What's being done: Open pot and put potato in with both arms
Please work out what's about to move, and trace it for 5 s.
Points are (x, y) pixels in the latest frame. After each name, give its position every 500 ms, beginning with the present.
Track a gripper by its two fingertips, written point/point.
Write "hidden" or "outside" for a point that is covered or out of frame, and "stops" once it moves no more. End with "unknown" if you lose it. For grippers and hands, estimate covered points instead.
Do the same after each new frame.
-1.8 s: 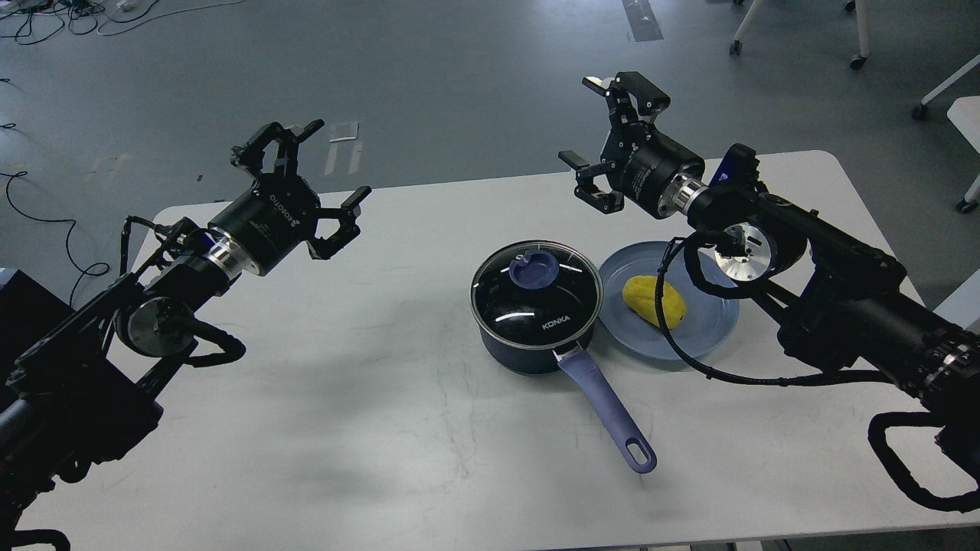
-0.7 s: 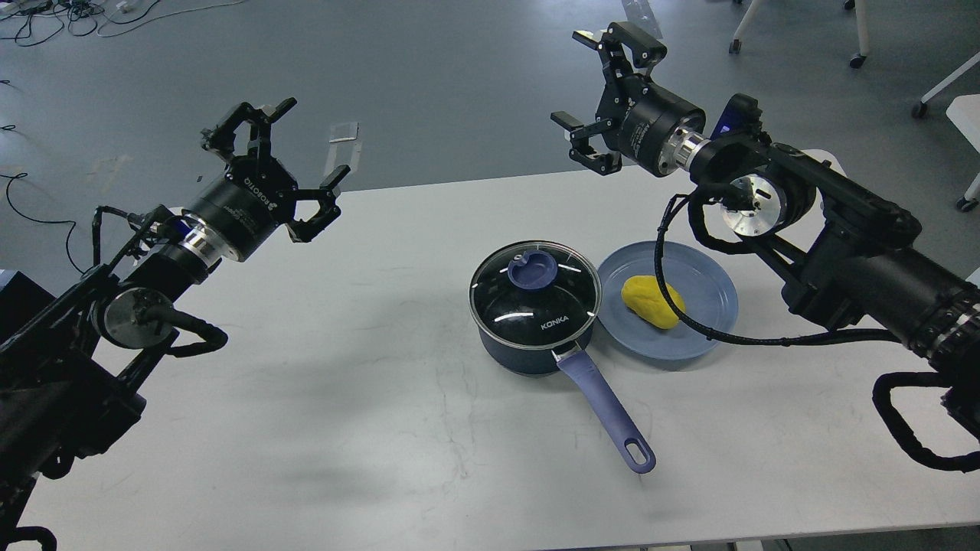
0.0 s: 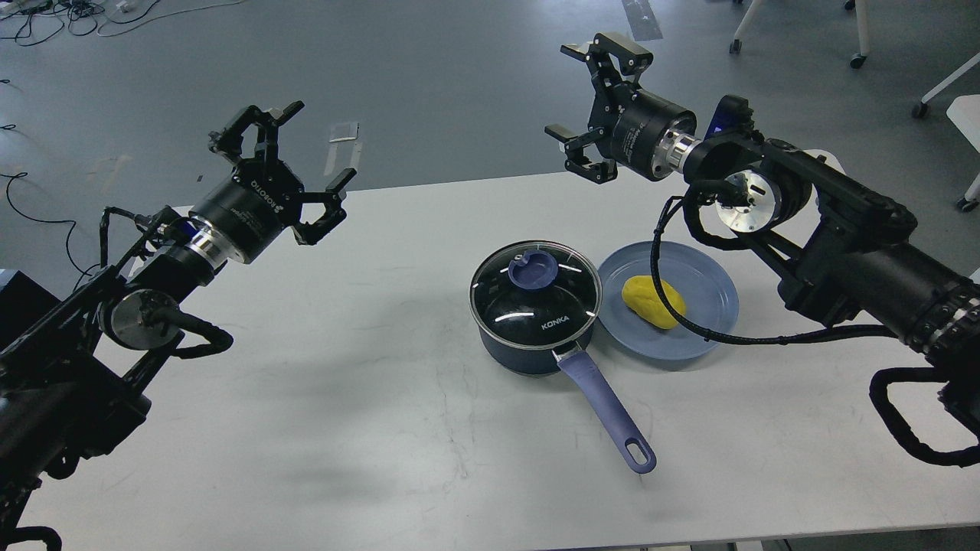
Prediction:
glass lid with blue knob: (536, 292) (536, 292) (536, 292) (536, 292) (536, 292) (536, 292) (534, 288) (534, 286) (542, 283) (540, 268) (433, 231)
robot's left gripper: (299, 102)/(350, 164) (298, 108)/(344, 169) (351, 79)/(333, 115) (533, 244)/(489, 197) (559, 286)/(520, 236) (554, 296)/(515, 249) (547, 291)/(520, 258) (549, 297)/(523, 265) (558, 294)/(540, 272) (549, 274)/(531, 252) (443, 228)/(424, 206)
robot's right gripper: (561, 47)/(544, 123) (562, 55)/(546, 129) (630, 31)/(605, 106) (712, 64)/(683, 133) (739, 69)/(708, 137) (739, 68)/(708, 137) (744, 77)/(714, 144) stops

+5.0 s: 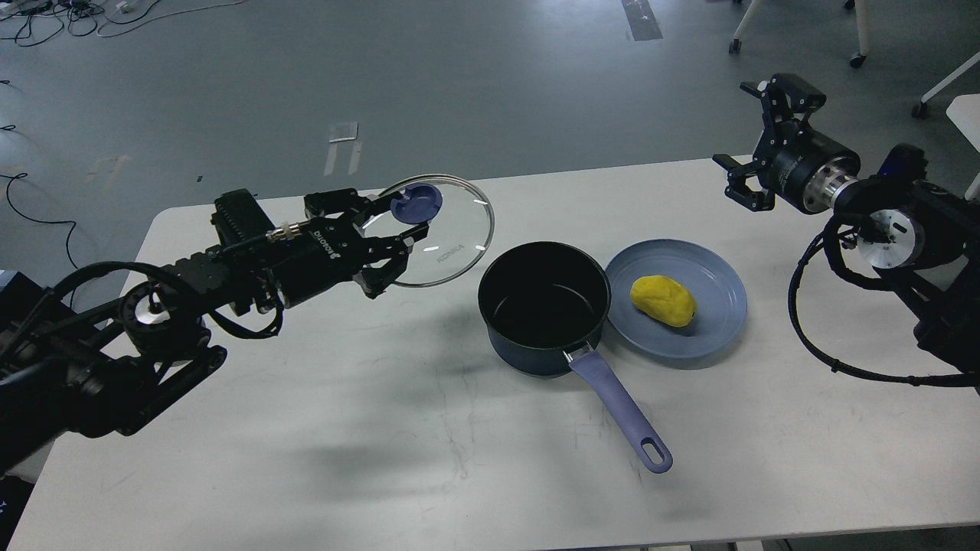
glass lid with blue knob: (427, 230) (374, 316) (372, 340) (369, 337) stops
yellow potato: (663, 300) (663, 300) (663, 300) (663, 300) (663, 300) (663, 300) (663, 300) (663, 300) (663, 300) (662, 299) (653, 266)
robot's left gripper: (435, 229)/(417, 208) (378, 315)/(360, 294) (375, 348)/(354, 328) (373, 349)/(333, 318) (349, 293)/(304, 269) (289, 123)/(251, 135) (293, 6)/(317, 80) (314, 42)/(349, 112) (307, 47)/(343, 115) (300, 55)/(335, 122) (292, 57)/(328, 124)
robot's right gripper: (742, 83)/(714, 150) (736, 90)/(710, 157) (745, 91)/(719, 158) (748, 96)/(723, 162) (748, 98)/(722, 164) (746, 95)/(721, 161) (692, 125)/(698, 181) (661, 237)/(699, 224) (640, 286)/(674, 262) (645, 305)/(669, 285) (640, 301)/(655, 289)

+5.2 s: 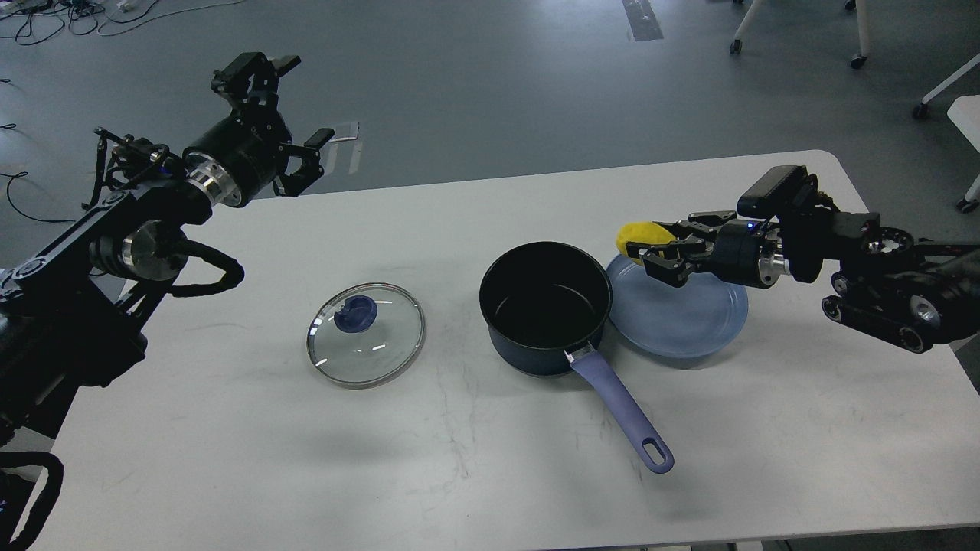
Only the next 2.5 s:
yellow potato: (648, 243) (555, 192) (531, 250) (519, 287) (562, 306) (557, 306)
robot's left gripper: (293, 56)/(328, 123) (296, 53)/(331, 120) (289, 51)/(325, 119) (293, 49)/(328, 117) (302, 49)/(336, 117) (321, 55)/(358, 122)
robot's right gripper: (631, 261)/(645, 250) (550, 188)/(562, 177) (527, 296)/(559, 260) (517, 264)/(553, 236) (554, 64)/(573, 114) (629, 28)/(602, 105)

